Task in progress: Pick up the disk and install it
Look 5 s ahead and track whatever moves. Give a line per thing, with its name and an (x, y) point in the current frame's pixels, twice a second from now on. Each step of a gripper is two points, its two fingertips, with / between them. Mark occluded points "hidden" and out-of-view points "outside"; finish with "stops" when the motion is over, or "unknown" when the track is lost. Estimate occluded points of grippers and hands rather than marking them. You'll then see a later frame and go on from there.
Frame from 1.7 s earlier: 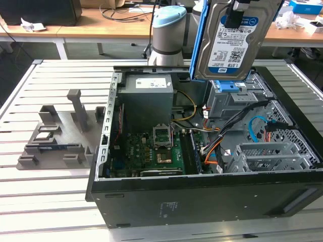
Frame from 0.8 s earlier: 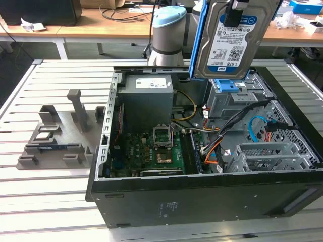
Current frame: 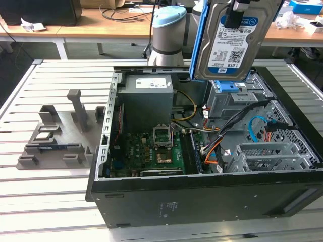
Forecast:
hard disk in blue caddy: (233, 35) (234, 38) (235, 40) (235, 42) (236, 44) (236, 46) (237, 47) (237, 49) (237, 50) (238, 52) (239, 53)
gripper: (228, 21)/(233, 28) (229, 23)/(233, 31) (229, 26)/(234, 33) (229, 27)/(235, 35) (230, 29)/(235, 37) (230, 32)/(235, 39) (231, 33)/(236, 41) (231, 35)/(236, 43) (232, 36)/(237, 44) (232, 38)/(237, 46) (232, 39)/(238, 48)

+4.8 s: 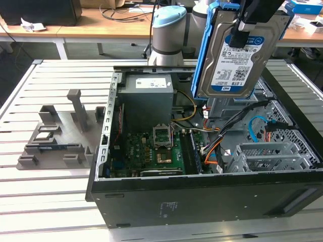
hard disk in blue caddy: (238, 52) (239, 54) (240, 56) (240, 58) (241, 59) (241, 61) (242, 63) (242, 64) (242, 65) (243, 67) (244, 69)
gripper: (232, 39)/(238, 47) (233, 40)/(238, 48) (233, 41)/(238, 50) (233, 44)/(239, 52) (234, 46)/(240, 55) (234, 48)/(240, 57) (235, 49)/(241, 58) (235, 51)/(241, 60) (236, 52)/(242, 61) (236, 53)/(242, 63) (237, 55)/(243, 65)

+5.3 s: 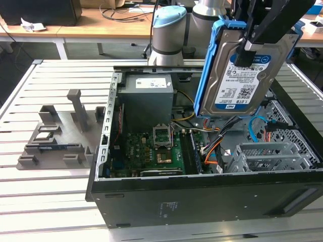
hard disk in blue caddy: (244, 70) (244, 72) (245, 73) (246, 75) (246, 77) (247, 80) (248, 82) stops
gripper: (237, 56)/(243, 66) (237, 57)/(244, 67) (238, 59)/(244, 69) (238, 61)/(245, 71) (239, 63)/(245, 73) (239, 65)/(246, 76) (240, 69)/(247, 80) (241, 71)/(247, 82) (241, 73)/(248, 84) (241, 73)/(248, 84) (240, 70)/(246, 82)

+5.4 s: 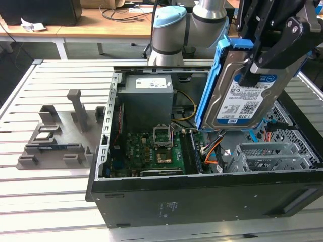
hard disk in blue caddy: (248, 85) (253, 87) (265, 88) (274, 89) (286, 91) (294, 94) (295, 96) (296, 98) (299, 100) (302, 102) (303, 103)
gripper: (241, 72)/(248, 84) (244, 73)/(251, 86) (258, 74)/(265, 87) (268, 75)/(276, 87) (284, 77)/(293, 89) (286, 80)/(295, 92) (286, 83)/(295, 95) (288, 84)/(297, 96) (291, 86)/(300, 98) (294, 88)/(303, 100) (295, 89)/(304, 101)

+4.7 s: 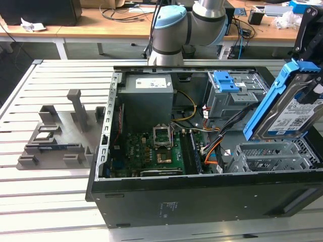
hard disk in blue caddy: (303, 102) (303, 103) (304, 104) (304, 105) (304, 106) (304, 108) (304, 109) (303, 112) (301, 115) (298, 118) (296, 117)
gripper: (295, 88)/(304, 100) (295, 89)/(305, 102) (295, 90)/(305, 103) (295, 91)/(305, 104) (295, 92)/(305, 104) (296, 93)/(305, 105) (296, 94)/(305, 107) (295, 97)/(304, 110) (293, 102)/(301, 114) (290, 104)/(299, 116) (288, 103)/(296, 115)

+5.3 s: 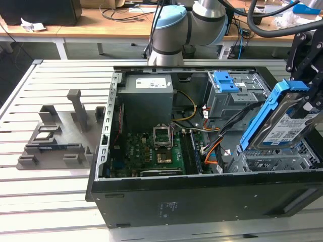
hard disk in blue caddy: (295, 117) (295, 117) (295, 117) (299, 111) (301, 108) (301, 107) (302, 108) (302, 109) (303, 111) (302, 113) (300, 115)
gripper: (287, 103)/(295, 115) (287, 104)/(295, 116) (287, 104)/(295, 116) (292, 96)/(301, 108) (293, 93)/(302, 105) (292, 93)/(301, 104) (293, 94)/(302, 105) (294, 95)/(303, 107) (295, 97)/(304, 109) (294, 98)/(303, 110) (292, 100)/(301, 112)

